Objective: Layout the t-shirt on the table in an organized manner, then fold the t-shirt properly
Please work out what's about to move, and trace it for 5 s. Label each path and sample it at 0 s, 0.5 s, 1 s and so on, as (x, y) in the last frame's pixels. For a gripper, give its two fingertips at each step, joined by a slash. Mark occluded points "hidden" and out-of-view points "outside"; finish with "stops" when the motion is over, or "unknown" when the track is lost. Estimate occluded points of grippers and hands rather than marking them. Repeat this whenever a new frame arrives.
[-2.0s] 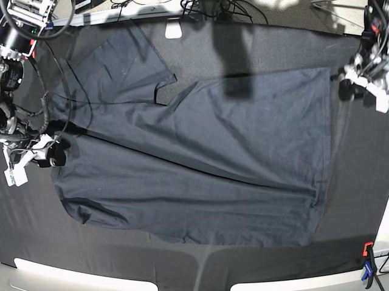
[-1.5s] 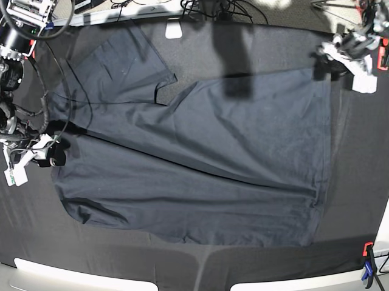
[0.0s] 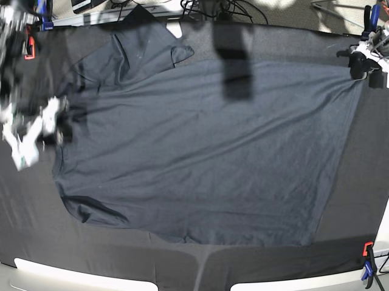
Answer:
dark grey t-shirt: (201, 139) (199, 139) (199, 139) (199, 139) (199, 139) (195, 148) (191, 158) (188, 166) (187, 167) (188, 171) (188, 172)
robot's left gripper: (356, 80)/(355, 80) (354, 81)/(353, 81) (354, 82)/(353, 82) (354, 84)/(354, 84) (354, 84)/(354, 84) (353, 85)/(353, 85) (363, 115)/(362, 115) (371, 152)/(370, 152) (344, 164)/(344, 164) (348, 170)/(348, 170) (332, 168)/(331, 168)
robot's right gripper: (67, 136)/(54, 142) (51, 102)/(38, 104) (60, 79)/(44, 80) (67, 75)/(53, 72) (93, 82)/(80, 82) (53, 87)/(52, 87) (40, 108)/(40, 108) (63, 132)/(63, 132) (59, 142)/(59, 142) (62, 157)/(61, 157) (70, 154)/(69, 154)

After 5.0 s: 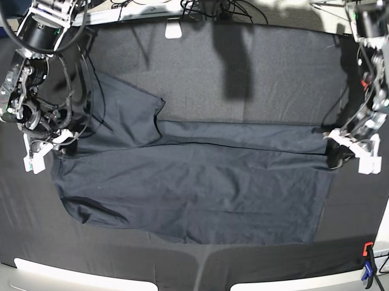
dark grey t-shirt: (188, 172) (188, 172) (188, 172) (188, 172) (188, 172) (188, 172) (188, 172) (188, 172) (189, 173) (191, 175) (194, 178)
robot's left gripper: (332, 168)/(331, 168) (339, 166)/(327, 167) (354, 173)/(342, 171) (303, 142)/(288, 134) (189, 84)/(179, 71) (151, 89)/(142, 77) (148, 102)/(140, 89) (200, 140)/(188, 131) (249, 146)/(237, 138) (276, 143)/(263, 137) (276, 128)/(264, 122)
robot's right gripper: (70, 154)/(69, 154) (75, 155)/(62, 154) (38, 160)/(26, 156) (36, 119)/(25, 116) (36, 120)/(25, 117) (38, 122)/(27, 118) (47, 121)/(37, 119) (82, 98)/(71, 97) (95, 98)/(94, 97) (86, 138)/(86, 138) (98, 207)/(97, 207)

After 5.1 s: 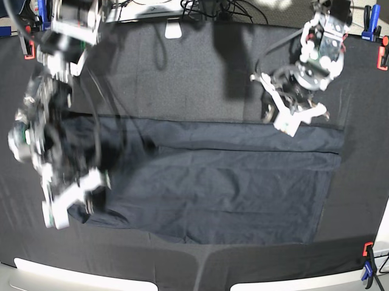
robot's left gripper: (275, 125)/(263, 118) (276, 124)/(263, 118) (276, 124)/(263, 118) (276, 124)/(263, 118) (275, 126)/(263, 119) (275, 126)/(263, 120) (282, 128)/(270, 121) (323, 128)/(315, 117) (320, 133)/(315, 121) (330, 133)/(327, 122) (341, 131)/(339, 119)
robot's right gripper: (101, 216)/(100, 216) (100, 227)/(100, 227) (116, 195)/(116, 195) (149, 159)/(149, 159) (163, 148)/(163, 148) (179, 156)/(168, 156) (163, 160)/(152, 163) (108, 151)/(96, 157) (105, 151)/(93, 157) (100, 151)/(89, 157) (94, 153)/(82, 158)

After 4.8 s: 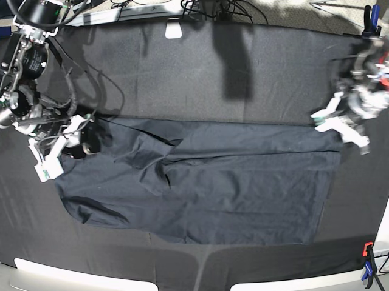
robot's left gripper: (344, 132)/(341, 121) (328, 133)/(325, 121) (343, 135)/(341, 124) (334, 133)/(333, 131) (333, 132)/(333, 132) (333, 132)/(333, 132) (333, 132)/(333, 132) (335, 132)/(335, 131) stops
robot's right gripper: (95, 153)/(83, 158) (94, 153)/(82, 158) (94, 154)/(82, 159) (94, 154)/(82, 159) (86, 134)/(74, 140) (61, 120)/(49, 130) (71, 102)/(62, 113) (70, 105)/(60, 115) (63, 110)/(50, 123) (64, 112)/(52, 125) (75, 124)/(66, 139)

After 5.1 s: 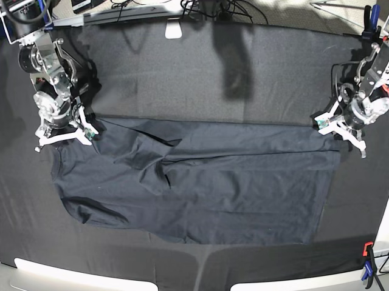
dark grey t-shirt: (194, 178) (195, 179) (194, 165) (192, 136) (188, 122) (184, 113) stops
robot's left gripper: (336, 134)/(336, 133) (337, 133)/(336, 132) (343, 113)/(343, 112) (342, 72)/(342, 71) (338, 59)/(338, 58) (350, 66)/(348, 51) (350, 69)/(347, 53) (356, 147)/(345, 134) (335, 176)/(322, 174) (311, 176)/(301, 176) (299, 173)/(299, 173)
robot's right gripper: (74, 126)/(68, 137) (65, 134)/(64, 135) (50, 123)/(49, 124) (40, 89)/(39, 90) (30, 69)/(29, 70) (22, 56)/(16, 65) (48, 57)/(40, 68) (54, 119)/(44, 125) (70, 158)/(60, 159) (69, 168)/(60, 169) (67, 182)/(56, 182)

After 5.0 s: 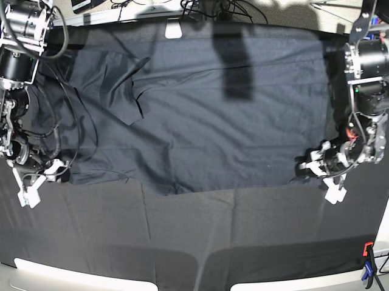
dark grey t-shirt: (183, 113) (183, 113) (183, 113) (183, 113) (183, 113) (193, 130) (188, 131) (181, 121) (182, 116) (185, 113) (177, 105)
robot's left gripper: (299, 173)/(299, 173) (299, 173)/(299, 173) (299, 173)/(299, 173) (299, 168)/(299, 168) (299, 176)/(299, 176) (316, 210)/(316, 210) (314, 205)/(314, 205) (314, 184)/(314, 184) (316, 171)/(316, 171) (329, 163)/(329, 163) (323, 143)/(323, 143)
robot's right gripper: (67, 182)/(56, 182) (70, 189)/(59, 186) (63, 173)/(50, 173) (63, 166)/(51, 166) (64, 168)/(63, 168) (64, 179)/(63, 179) (37, 179)/(36, 179) (21, 161)/(21, 161) (32, 140)/(31, 140) (33, 143)/(32, 143) (16, 127)/(15, 127)

